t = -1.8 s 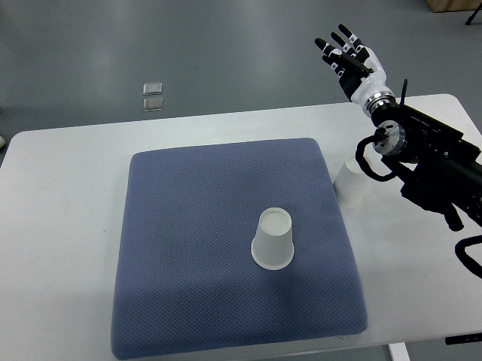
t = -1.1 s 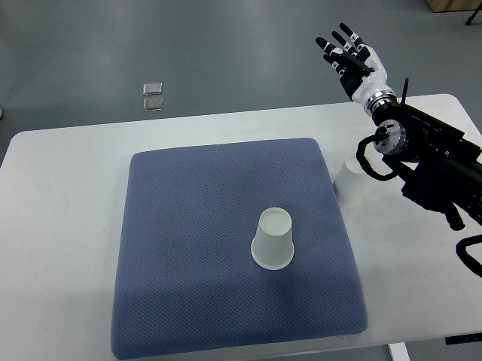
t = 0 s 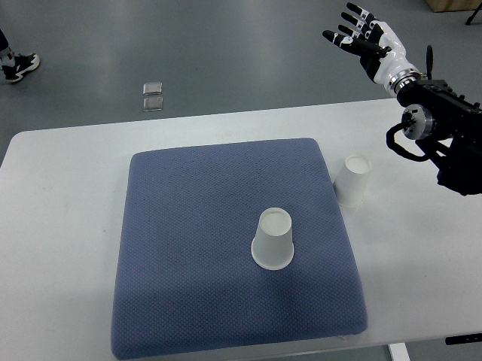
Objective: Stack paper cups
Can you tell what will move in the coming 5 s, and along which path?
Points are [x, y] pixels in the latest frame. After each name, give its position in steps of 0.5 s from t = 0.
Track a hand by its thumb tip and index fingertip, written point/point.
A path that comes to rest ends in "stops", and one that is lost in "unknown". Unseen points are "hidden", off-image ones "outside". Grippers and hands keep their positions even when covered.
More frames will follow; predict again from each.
white paper cup: [352, 181] [352, 181] [352, 181] [352, 181] [352, 181] [352, 181] [352, 181] [351, 183] [344, 169] [331, 154] [317, 139]
black and white robot hand: [324, 33]/[339, 27] [337, 102]/[319, 71] [353, 153]/[313, 112] [366, 174]/[322, 143] [366, 187]/[324, 158] [367, 187]/[331, 163] [360, 187]/[329, 168] [353, 185]/[333, 174] [347, 171]/[327, 162] [336, 154]/[313, 146] [324, 138]/[298, 130]

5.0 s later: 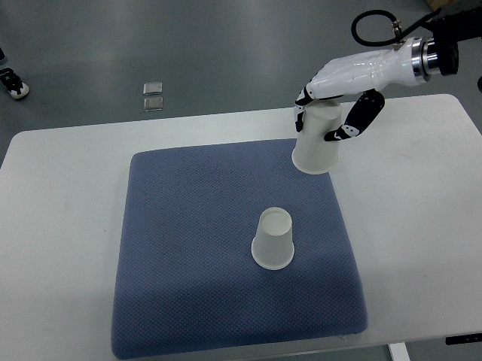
white paper cup: [317, 139] [280, 154] [254, 169] [270, 179] [281, 181] [280, 187] [279, 195] [277, 205] [272, 214] [264, 224] [261, 229]
white paper cup: [273, 239] [273, 239] [273, 239] [273, 239] [273, 239] [273, 239] [273, 238] [273, 237] [270, 231] [264, 230] [261, 232]
black and white robot hand: [325, 138]/[298, 130] [289, 152]/[260, 145] [263, 167]/[233, 160] [278, 178]/[251, 170] [290, 179]/[264, 170] [289, 185]/[264, 176] [288, 194]/[263, 186] [285, 204]/[262, 197] [292, 210]/[252, 190] [304, 209]/[248, 176] [320, 170]/[280, 128]

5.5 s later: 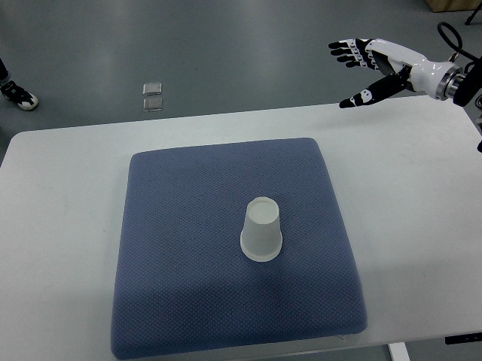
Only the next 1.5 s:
black and white robot hand: [340, 105]/[331, 53] [360, 97]/[346, 66] [371, 92]/[354, 78] [352, 97]/[334, 81]

